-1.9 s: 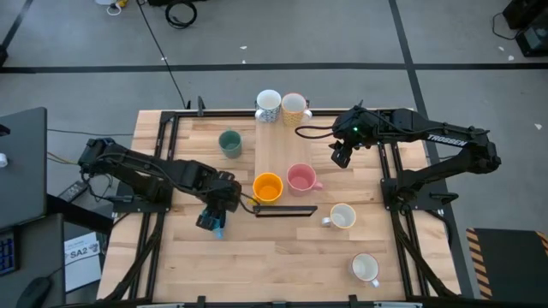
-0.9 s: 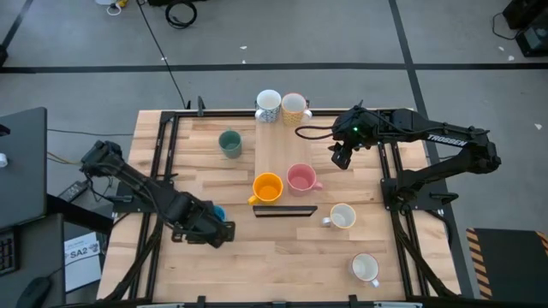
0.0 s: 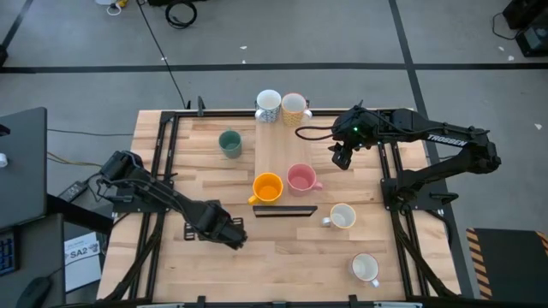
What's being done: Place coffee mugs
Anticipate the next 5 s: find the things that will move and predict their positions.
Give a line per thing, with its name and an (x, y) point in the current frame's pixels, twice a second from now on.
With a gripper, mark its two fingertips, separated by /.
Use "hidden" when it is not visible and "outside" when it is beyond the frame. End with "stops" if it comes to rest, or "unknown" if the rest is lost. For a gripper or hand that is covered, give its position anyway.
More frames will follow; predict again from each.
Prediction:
blue mug: hidden (210, 216) (210, 216) (210, 216) (211, 217) (217, 206) (223, 179) (229, 152) (246, 150) (264, 154) (267, 157)
robot's left gripper: (213, 234)/(222, 233) (201, 229)/(211, 230) (202, 230)/(211, 233) (204, 231)/(213, 234) (206, 232)/(210, 233) (201, 228)/(204, 229) (209, 207)/(212, 209) (213, 169)/(216, 171) (235, 149)/(237, 152) (246, 157)/(248, 161) (250, 164)/(251, 167)

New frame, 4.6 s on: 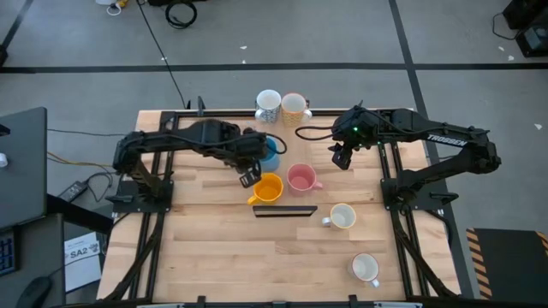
robot's left gripper: (248, 158)/(249, 161) (250, 164)/(251, 167) (251, 165)/(252, 169) (255, 165)/(257, 169) (254, 162)/(258, 171) (252, 158)/(256, 167) (237, 134)/(240, 143) (220, 122)/(226, 129) (212, 127)/(219, 131) (215, 134)/(222, 138) (217, 138)/(224, 142)
robot's right gripper: (328, 149)/(332, 140) (328, 149)/(332, 140) (328, 149)/(332, 140) (328, 149)/(332, 140) (328, 149)/(332, 140) (328, 150)/(332, 140) (329, 152)/(333, 143) (328, 161)/(331, 151) stops

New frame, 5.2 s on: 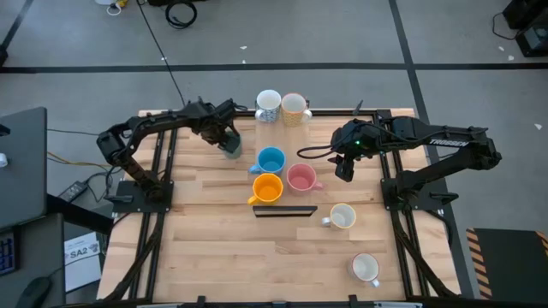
green mug: (230, 145) (221, 157) (211, 169) (212, 216) (227, 245) (243, 257) (249, 259) (256, 257) (259, 254) stops
robot's left gripper: (218, 142)/(225, 146) (218, 146)/(220, 147) (207, 161)/(208, 162) (207, 203)/(208, 205) (226, 233)/(226, 235) (242, 243)/(242, 245) (246, 245)/(246, 246) (254, 243)/(254, 245) (258, 239)/(258, 241) stops
robot's right gripper: (328, 161)/(331, 151) (328, 162)/(331, 152) (328, 176)/(329, 165) (324, 198)/(323, 186) (301, 227)/(300, 215) (284, 252)/(282, 240) (267, 249)/(264, 236) (268, 253)/(265, 242) (271, 254)/(268, 243) stops

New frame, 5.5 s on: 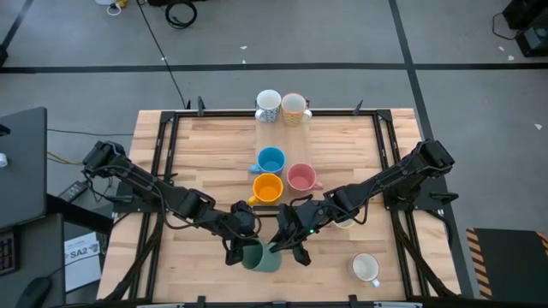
green mug: (262, 256) (276, 242) (290, 228) (308, 165) (315, 136) (309, 139) (301, 147) (298, 151) stops
robot's right gripper: (271, 252)/(270, 248) (284, 248)/(283, 244) (302, 230)/(300, 226) (326, 164)/(326, 160) (328, 141)/(329, 138) (323, 142)/(324, 139) (313, 152)/(314, 149) (309, 158)/(311, 154) stops

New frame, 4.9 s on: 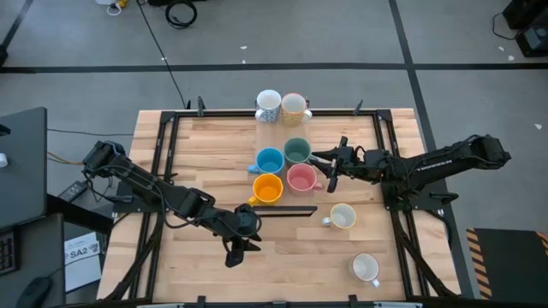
robot's right gripper: (309, 160)/(311, 154) (316, 153)/(318, 145) (321, 151)/(322, 143) (333, 175)/(331, 167) (348, 207)/(347, 200) (353, 206)/(355, 198) (348, 211)/(350, 203) (346, 213)/(349, 205) (345, 211)/(348, 203) (345, 211)/(347, 205) (347, 209)/(347, 208)

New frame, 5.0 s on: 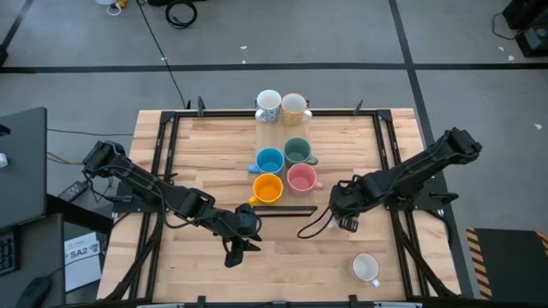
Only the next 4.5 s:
white patterned mug with yellow rim: (342, 217) (346, 217) (328, 184) (304, 139) (281, 117) (276, 122) (278, 127) (279, 130) stops
robot's left gripper: (261, 241)/(260, 250) (241, 235)/(240, 244) (224, 216)/(222, 226) (224, 199)/(222, 208) stops
robot's right gripper: (347, 209)/(347, 208) (351, 208)/(352, 207) (335, 174)/(335, 173) (312, 130)/(313, 128) (284, 110)/(285, 108) (282, 113)/(282, 112) (283, 119)/(284, 118) (283, 123)/(283, 122) (280, 120)/(281, 119) (279, 125)/(280, 123)

